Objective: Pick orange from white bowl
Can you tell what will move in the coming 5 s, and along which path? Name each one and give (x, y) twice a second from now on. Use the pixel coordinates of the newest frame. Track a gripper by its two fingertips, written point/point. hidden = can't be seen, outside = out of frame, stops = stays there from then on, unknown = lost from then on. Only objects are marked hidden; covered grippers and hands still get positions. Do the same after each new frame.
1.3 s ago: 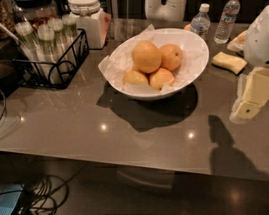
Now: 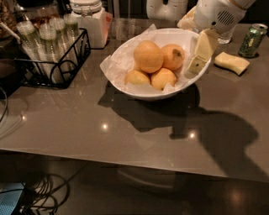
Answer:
large orange: (147, 57) (147, 57) (147, 57) (147, 57) (147, 57) (147, 57) (146, 57) (145, 56) (144, 56) (144, 55) (147, 50)
robot gripper: (188, 76)/(179, 25) (186, 70)/(179, 19) (178, 69)/(173, 21) (168, 69)/(164, 27) (161, 71)/(156, 31) (153, 72)/(148, 35) (146, 72)/(141, 39) (140, 70)/(137, 41) (138, 68)/(137, 41) (137, 67)/(137, 41) (140, 61)/(138, 35)

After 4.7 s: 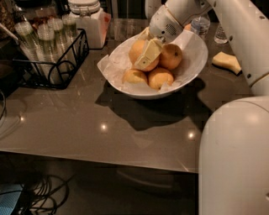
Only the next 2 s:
large orange: (144, 55) (143, 42) (131, 21) (143, 42) (147, 50)
robot gripper: (137, 67)/(137, 41) (134, 55)/(133, 26) (117, 38)/(117, 0) (128, 61)/(131, 17) (132, 67)/(134, 26)

